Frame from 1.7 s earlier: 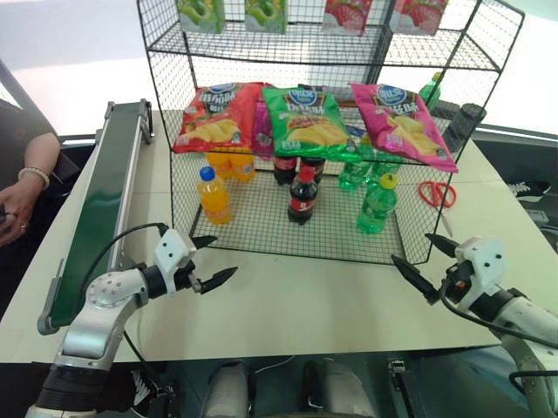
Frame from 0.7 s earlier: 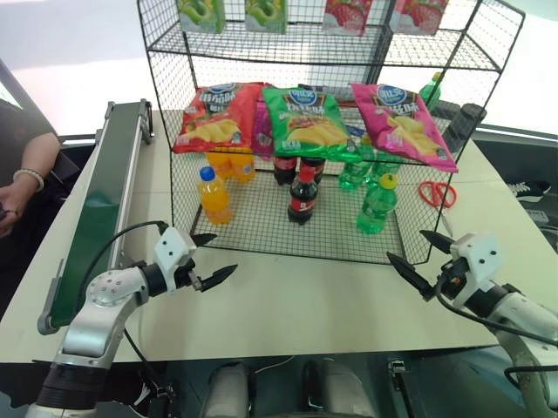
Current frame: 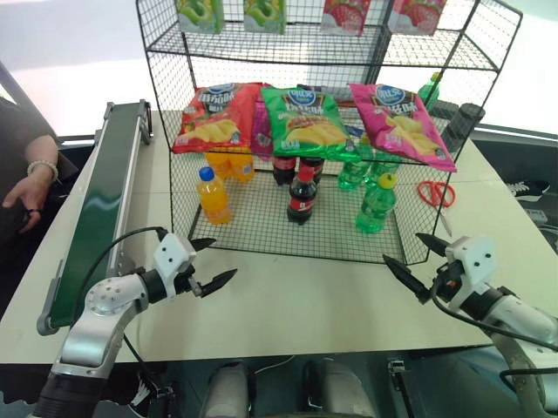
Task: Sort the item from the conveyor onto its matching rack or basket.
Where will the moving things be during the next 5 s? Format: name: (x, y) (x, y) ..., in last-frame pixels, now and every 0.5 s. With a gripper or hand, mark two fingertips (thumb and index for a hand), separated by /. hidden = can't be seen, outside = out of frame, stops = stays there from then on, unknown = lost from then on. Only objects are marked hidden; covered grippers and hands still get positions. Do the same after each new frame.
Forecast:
green soda bottle with yellow cap: (377, 206) (377, 206) (377, 206) (357, 205) (265, 180) (26, 80) (67, 84) (107, 88) (105, 96) (100, 106) (96, 116)
left gripper: (217, 239)/(238, 269) (214, 237)/(236, 266) (212, 235)/(235, 263) (209, 233)/(233, 260) (205, 229)/(229, 256) (193, 226)/(220, 250) (131, 226)/(167, 234) (70, 226)/(114, 219) (61, 236)/(107, 226) (56, 241)/(100, 230) (56, 242)/(99, 231)
right gripper: (382, 254)/(415, 233) (374, 251)/(407, 230) (366, 248)/(399, 226) (359, 248)/(391, 225) (354, 248)/(385, 225) (348, 242)/(377, 218) (319, 255)/(345, 227) (290, 268)/(313, 236) (287, 268)/(310, 236) (284, 270)/(307, 237) (281, 269)/(303, 237)
hand on the left: (4, 206)/(21, 232) outside outside outside outside (37, 206)/(58, 206) (34, 209)/(55, 208) (31, 211)/(53, 210) (18, 201)/(19, 224) (8, 203)/(7, 234) (1, 198)/(1, 230)
hand on the right: outside outside outside (362, 172)/(375, 171) (254, 135)/(269, 131) (0, 16)/(14, 13) (45, 39)/(58, 36) (91, 63)/(102, 59) outside outside outside

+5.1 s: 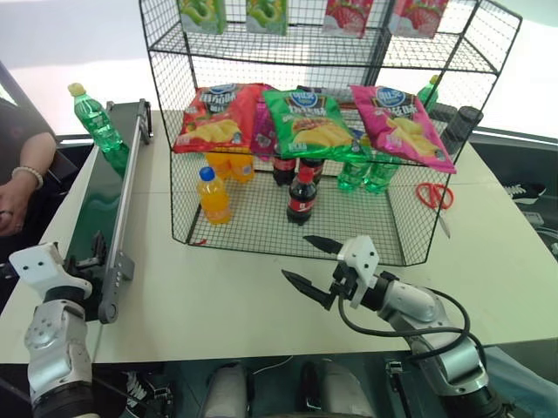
green soda bottle with yellow cap: (95, 118) (90, 132) (85, 145) (79, 162) (74, 178) (65, 197) (55, 219) (80, 207) (183, 211) (275, 227) (299, 236)
left gripper: (56, 242)/(99, 231) (56, 241)/(99, 230) (55, 242)/(98, 231) (53, 241)/(97, 230) (52, 239)/(96, 228) (49, 238)/(93, 228) (47, 235)/(92, 225) (68, 219)/(115, 212) (170, 217)/(211, 225) (267, 226)/(294, 254) (294, 230)/(313, 264)
right gripper: (281, 269)/(303, 237) (281, 270)/(303, 237) (280, 268)/(302, 236) (279, 267)/(302, 236) (279, 267)/(302, 235) (279, 268)/(301, 235) (278, 268)/(300, 235) (280, 265)/(302, 231) (282, 257)/(304, 220) (281, 249)/(304, 212) (281, 248)/(306, 216)
hand on the left: (0, 197)/(0, 228) (0, 192)/(0, 220) (0, 192)/(0, 214) (0, 192)/(0, 216) (0, 192)/(0, 217) (0, 192)/(0, 218) (0, 190)/(0, 212) (0, 187)/(0, 213) stops

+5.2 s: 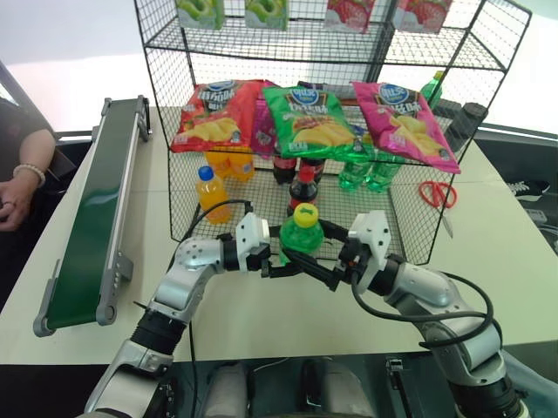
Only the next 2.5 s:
green soda bottle with yellow cap: (301, 236) (332, 219) (371, 216) (373, 207) stops
left gripper: (296, 229)/(315, 264) (275, 225)/(291, 259) (274, 220)/(292, 257) (279, 223)/(296, 261) (279, 224)/(296, 262) (246, 226)/(265, 259)
right gripper: (282, 249)/(308, 219) (314, 224)/(344, 204) (354, 211)/(387, 206) (353, 200)/(389, 198) (365, 214)/(402, 207) (389, 249)/(427, 231)
hand on the left: (0, 193)/(0, 215) (0, 193)/(0, 217) (0, 197)/(0, 219) (0, 198)/(0, 222) (0, 207)/(0, 234) (0, 201)/(17, 226)

